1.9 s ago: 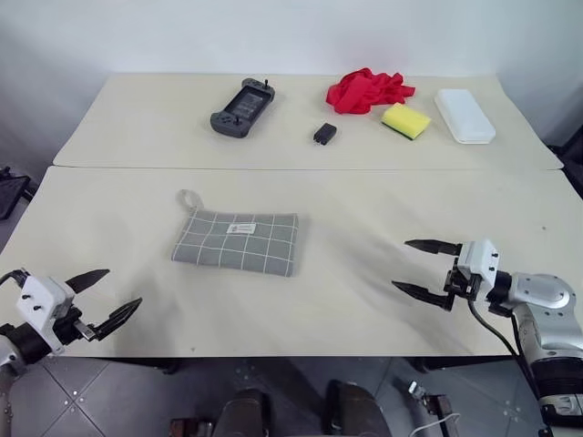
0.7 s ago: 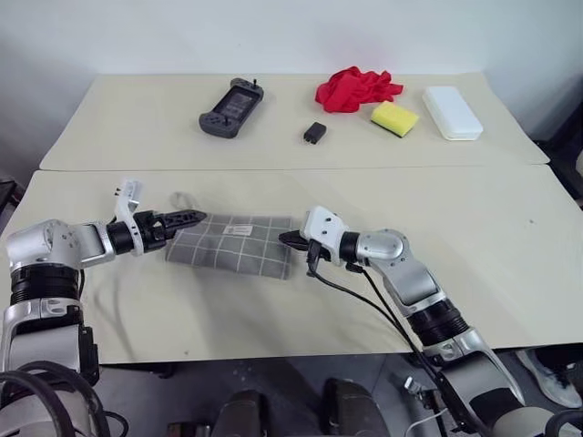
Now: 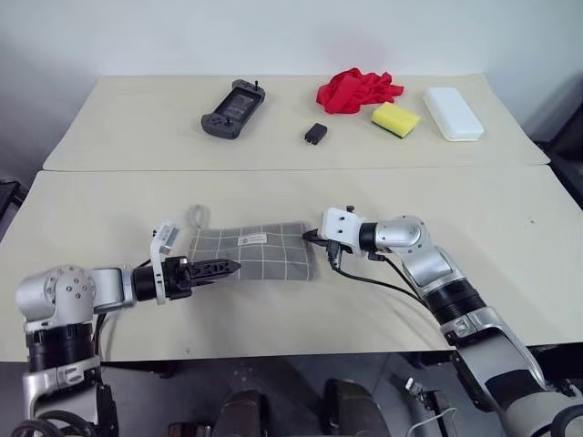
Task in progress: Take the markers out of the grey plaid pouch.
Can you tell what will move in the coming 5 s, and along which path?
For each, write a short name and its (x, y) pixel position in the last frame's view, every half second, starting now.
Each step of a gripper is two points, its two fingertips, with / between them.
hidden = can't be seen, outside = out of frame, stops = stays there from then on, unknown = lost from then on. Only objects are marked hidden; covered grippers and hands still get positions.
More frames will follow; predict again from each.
grey plaid pouch: (251, 252) (243, 258) (249, 258) (253, 256) (254, 250) (253, 218) (289, 194) (304, 214) stops
left gripper: (240, 265)/(230, 272) (203, 273)/(195, 279) (210, 243)/(200, 250) (226, 239)/(218, 245) (228, 244)/(221, 250) (227, 218)/(221, 224) (262, 201)/(256, 203) (292, 225)/(288, 228) (296, 229)/(293, 234) (294, 228)/(291, 233) (295, 231)/(288, 227)
right gripper: (302, 235)/(303, 238) (297, 223)/(298, 226) (264, 237)/(265, 240) (274, 250)/(275, 253) (280, 246)/(281, 249) (303, 218)/(303, 225) (353, 166)/(348, 182) (310, 183)/(300, 198) (297, 197)/(291, 205) (297, 202)/(296, 206) (303, 195)/(302, 198)

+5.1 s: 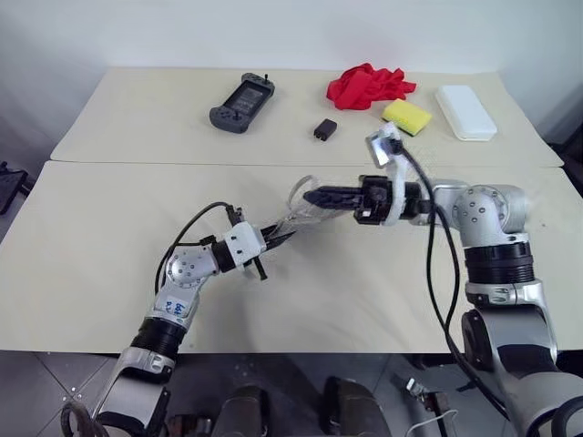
grey plaid pouch: (308, 213) (308, 210) (302, 214) (325, 223) (353, 232) (351, 249) (347, 249) (339, 246) stops
left gripper: (296, 231)/(288, 225) (291, 228)/(287, 229) (282, 229)/(278, 230) (299, 234)/(294, 235) (319, 239)/(313, 239) (317, 258)/(312, 258) (314, 257)/(309, 257) stops
right gripper: (304, 194)/(303, 197) (363, 168)/(362, 170) (404, 164)/(404, 167) (428, 157)/(425, 165) (456, 147)/(452, 162) (376, 230)/(376, 235) (347, 241)/(348, 245) (328, 240)/(331, 247) (318, 244)/(322, 257) (322, 246)/(326, 256) (335, 241)/(337, 251)

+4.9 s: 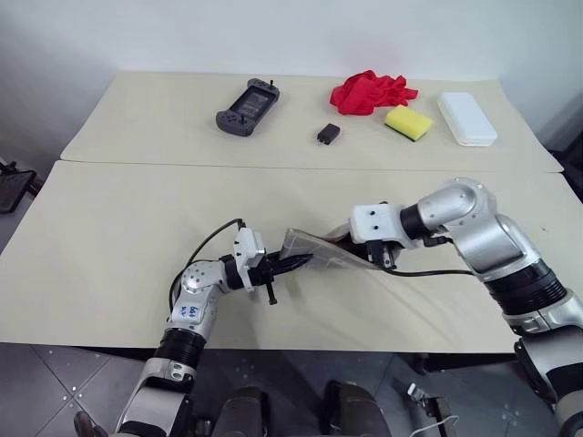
grey plaid pouch: (335, 248) (335, 245) (340, 248) (353, 252) (366, 257) (365, 253) (366, 254) (360, 259) (351, 263) (351, 258) (348, 252)
green highlighter: hidden (358, 234) (392, 241) (445, 251) (497, 260) (486, 262) (487, 263) (487, 263) hidden hidden hidden
left gripper: (313, 255)/(308, 256) (310, 258)/(305, 258) (313, 260)/(308, 260) (324, 264)/(318, 263) (334, 268)/(328, 267) (334, 264)/(327, 263) (335, 264)/(329, 263) (334, 267)/(328, 266) (331, 270)/(325, 269) stops
right gripper: (331, 244)/(333, 252) (350, 228)/(352, 245) (389, 232)/(386, 248) (440, 241)/(433, 252) (492, 251)/(480, 257) (477, 185)/(461, 207) (378, 234)/(379, 240) (345, 248)/(348, 255) (331, 254)/(335, 265) (326, 255)/(331, 268) (322, 253)/(327, 265)

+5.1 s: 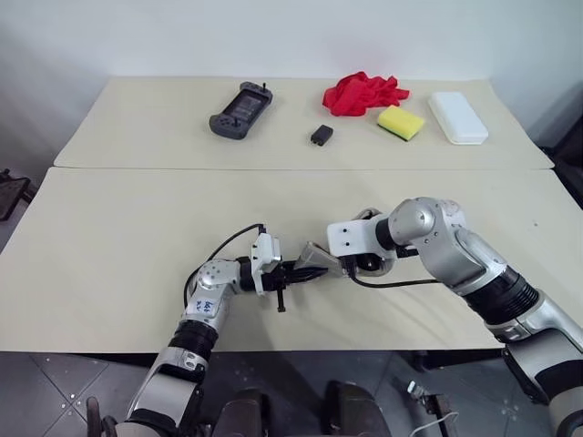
grey plaid pouch: (347, 251) (352, 249) (357, 248) (352, 235) (334, 236) (337, 244) (337, 237) (336, 230) (298, 210) (215, 178) (202, 193)
red and black marker: hidden hidden hidden hidden hidden (359, 223) (397, 235) (435, 247) (451, 252) (452, 253) (447, 251)
left gripper: (328, 269)/(322, 269) (330, 269)/(323, 268) (329, 269)/(322, 263) (326, 253)/(320, 253) (318, 245)/(312, 249) (314, 261)/(309, 264) (310, 253)/(305, 254) (307, 244)/(301, 244) (271, 220)/(267, 223) (200, 184)/(198, 191) (190, 202)/(187, 210)
right gripper: (321, 252)/(326, 264) (333, 251)/(337, 263) (340, 250)/(343, 259) (338, 236)/(341, 245) (334, 229)/(335, 236) (352, 212)/(349, 225) (389, 223)/(383, 233) (426, 235)/(416, 242) (434, 213)/(414, 234) (403, 193)/(386, 229) (404, 200)/(390, 237)

